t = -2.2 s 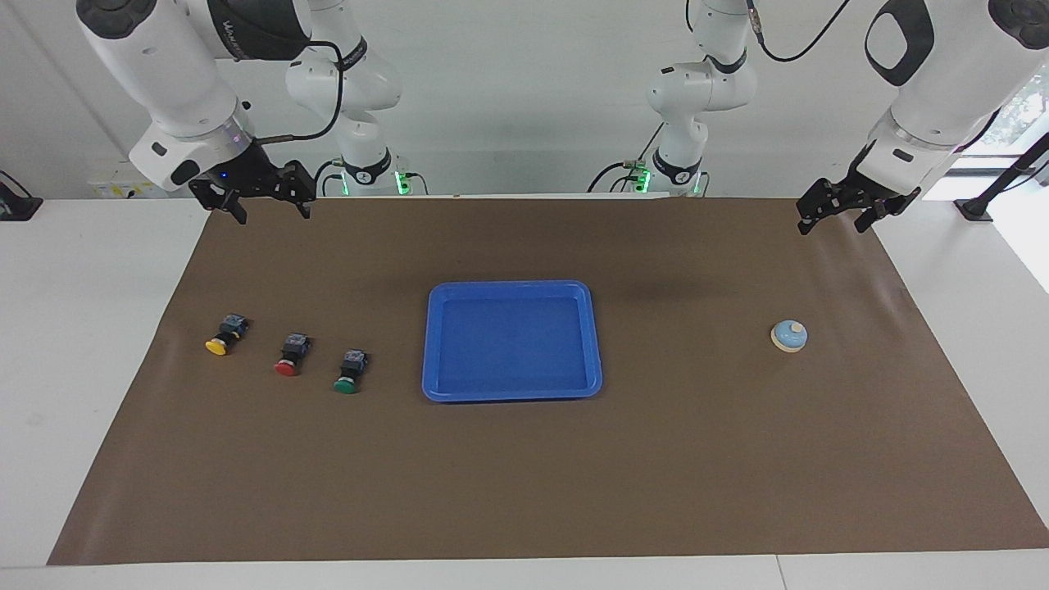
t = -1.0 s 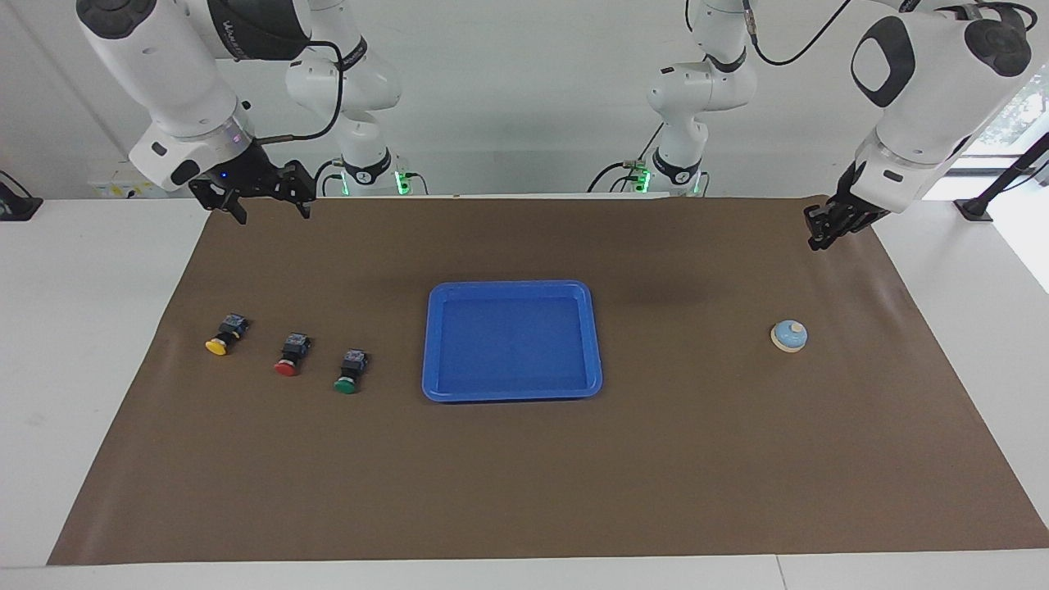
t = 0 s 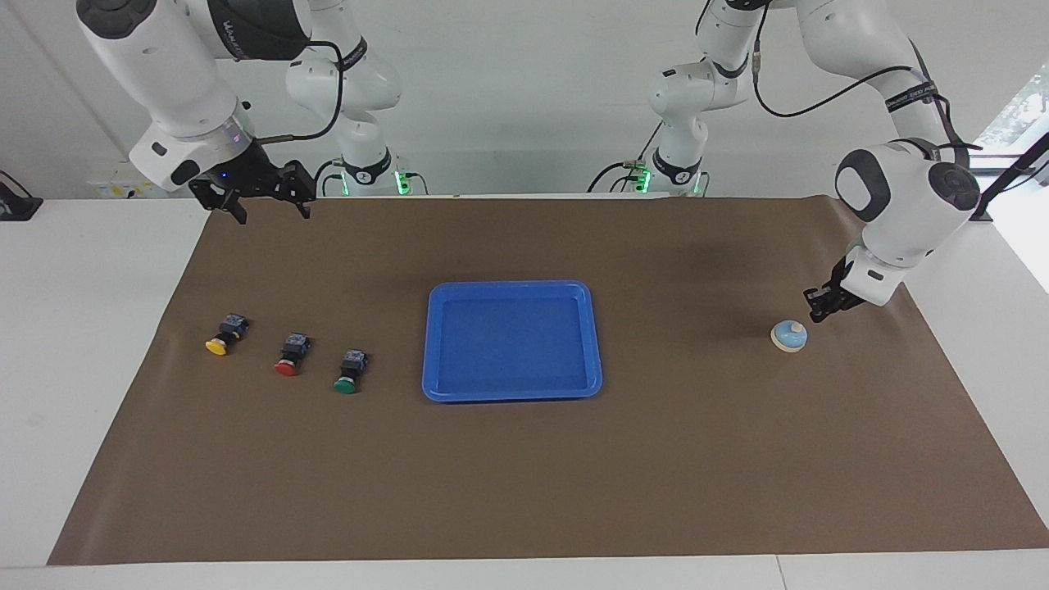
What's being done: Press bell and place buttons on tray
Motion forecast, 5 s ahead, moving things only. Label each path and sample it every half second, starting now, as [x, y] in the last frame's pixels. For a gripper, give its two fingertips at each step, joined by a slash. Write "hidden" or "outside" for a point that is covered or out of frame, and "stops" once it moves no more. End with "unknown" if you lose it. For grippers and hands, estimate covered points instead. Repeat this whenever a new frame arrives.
robot's left gripper: [823, 315]/[823, 315] [808, 320]/[808, 320] [805, 323]/[805, 323] [834, 277]/[837, 277] [813, 233]/[853, 230] [806, 229]/[854, 226] [804, 228]/[854, 225] [803, 228]/[853, 225] stops
robot's right gripper: [245, 218]/[304, 213] [245, 218]/[304, 213] [245, 218]/[304, 213] [245, 218]/[304, 213] [245, 218]/[304, 213] [242, 217]/[301, 213] [240, 218]/[298, 215] [275, 270]/[328, 267] [318, 333]/[364, 331] [333, 359]/[378, 356] [340, 371]/[373, 369]

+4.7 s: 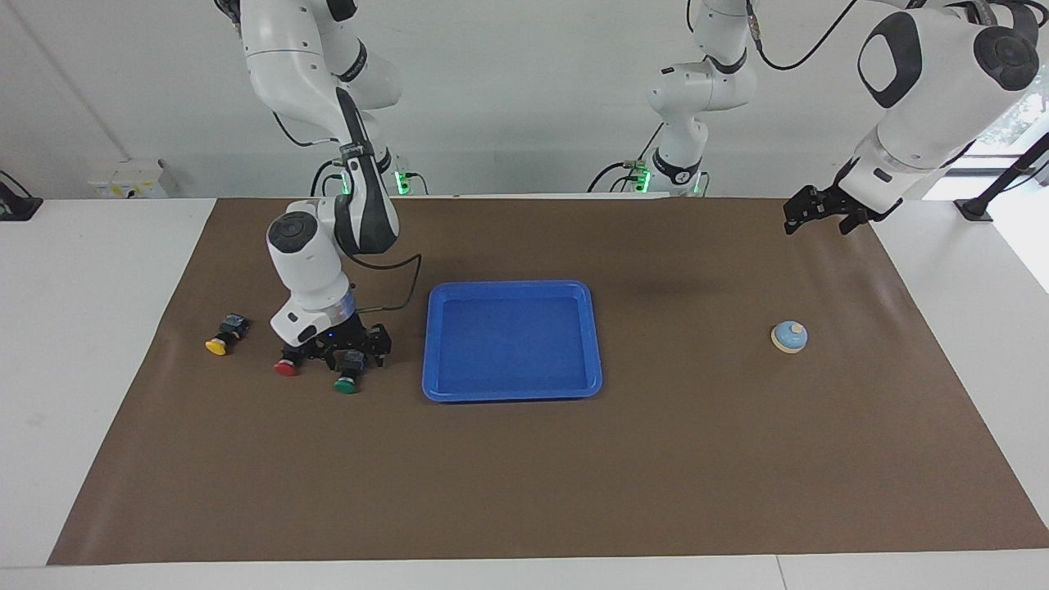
green push button: [351, 370] [353, 372] [407, 357] [438, 350] [455, 349] [464, 351] stops
red push button: [292, 354] [292, 354] [292, 354] [292, 354] [292, 354] [292, 354] [292, 354] [292, 354] [292, 354] [294, 354] [314, 348]
robot's right gripper: [334, 367]/[379, 365] [345, 368]/[365, 367] [369, 358]/[389, 356] [472, 333]/[491, 332] [457, 345]/[476, 346] [449, 343]/[479, 346] [404, 333]/[450, 338] [290, 336]/[337, 342] [267, 344]/[310, 351] [279, 350]/[310, 354] [299, 343]/[318, 345]

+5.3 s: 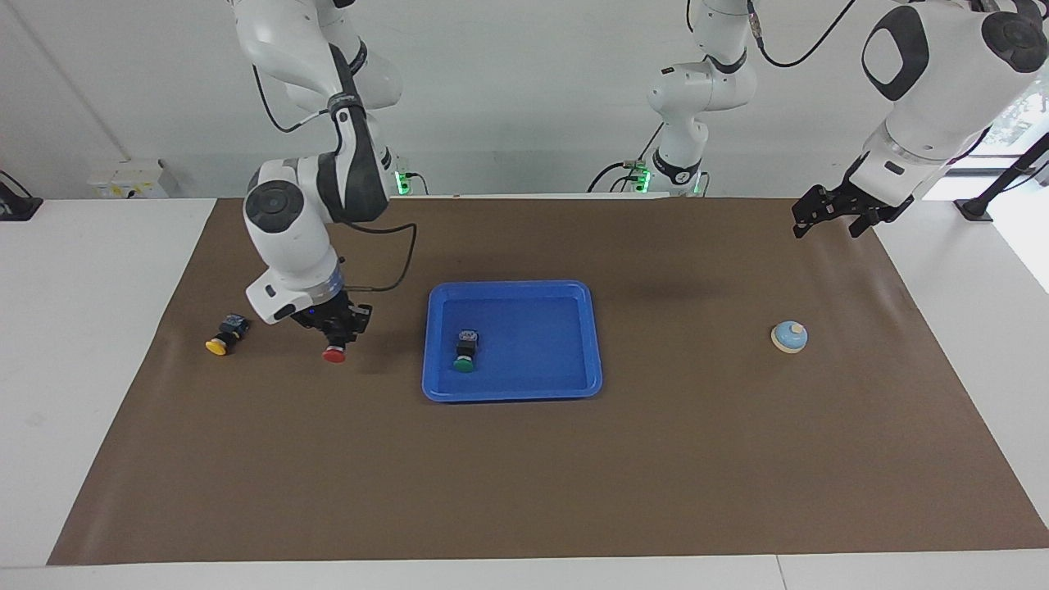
red push button: [336, 341] [433, 338] [500, 341] [504, 350] stops
yellow push button: [226, 334] [226, 334] [226, 334] [226, 334] [226, 334] [226, 334] [226, 334] [226, 334] [229, 336] [262, 333] [377, 325]
robot's right gripper: [332, 335]/[352, 337] [441, 320]/[461, 324] [499, 340]/[518, 343] [494, 343]/[520, 349] [438, 332]/[482, 344] [277, 331]/[328, 335] [192, 335]/[239, 340] [207, 335]/[250, 340] [225, 339]/[244, 340] [253, 337]/[273, 337] [372, 323]/[393, 325]

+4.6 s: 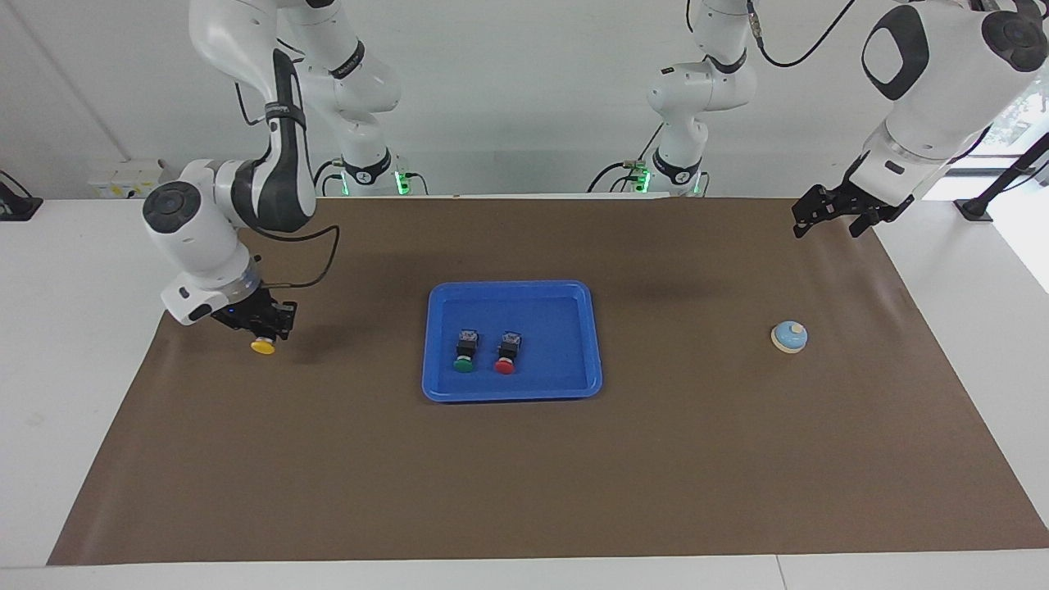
yellow push button: [267, 333] [395, 324] [521, 316] [544, 337] [548, 344] stops
robot's right gripper: [263, 335]/[284, 335] [397, 319]/[417, 322] [514, 319]/[534, 321] [538, 344]/[557, 345] [539, 345]/[565, 346] [486, 336]/[532, 343] [353, 307]/[406, 305] [287, 251]/[345, 247] [239, 213]/[299, 209] stops

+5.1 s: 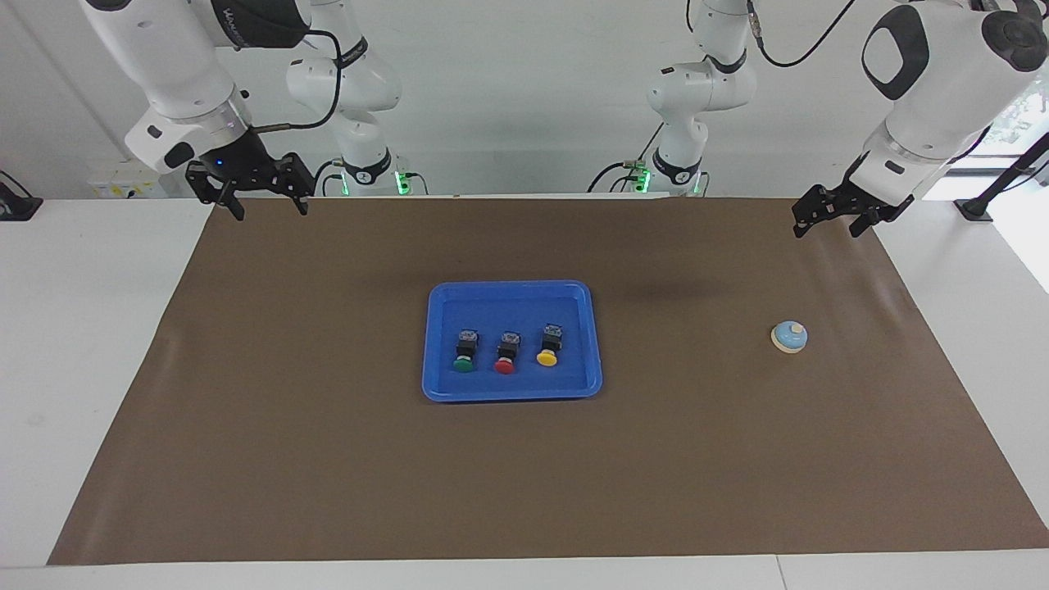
robot's left gripper: [806, 230]/[857, 228] [806, 230]/[857, 228] [806, 230]/[857, 228] [806, 230]/[857, 228] [806, 230]/[857, 228] [806, 230]/[857, 228] [805, 230]/[857, 228] [820, 247]/[844, 244] [820, 297]/[821, 297] [806, 320]/[806, 320] [804, 323]/[804, 323]

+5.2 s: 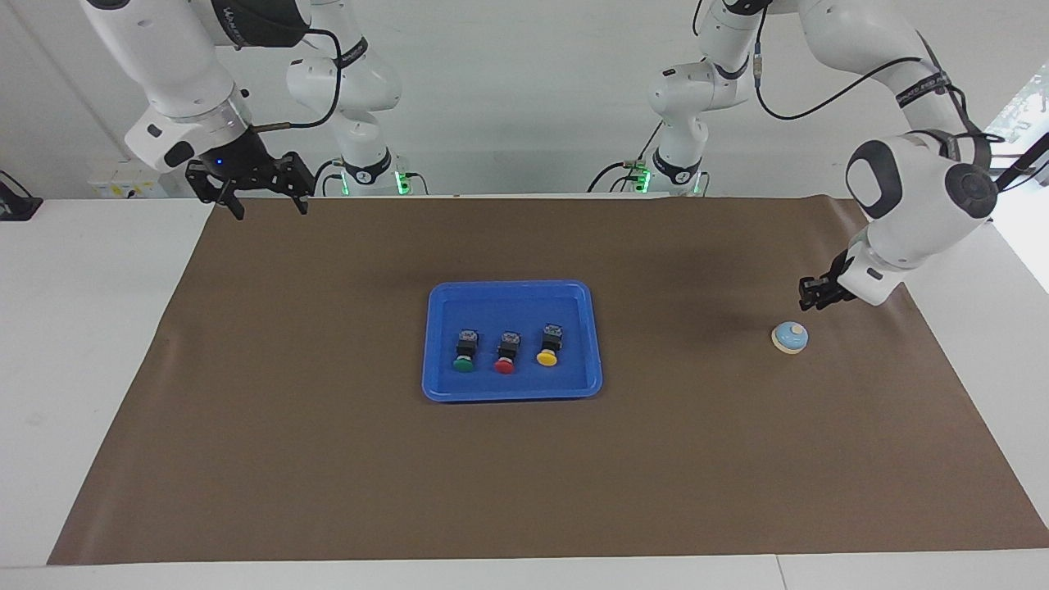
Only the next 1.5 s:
robot's left gripper: [811, 304]/[822, 303] [801, 213]/[850, 211] [793, 217]/[843, 216] [793, 223]/[845, 223]

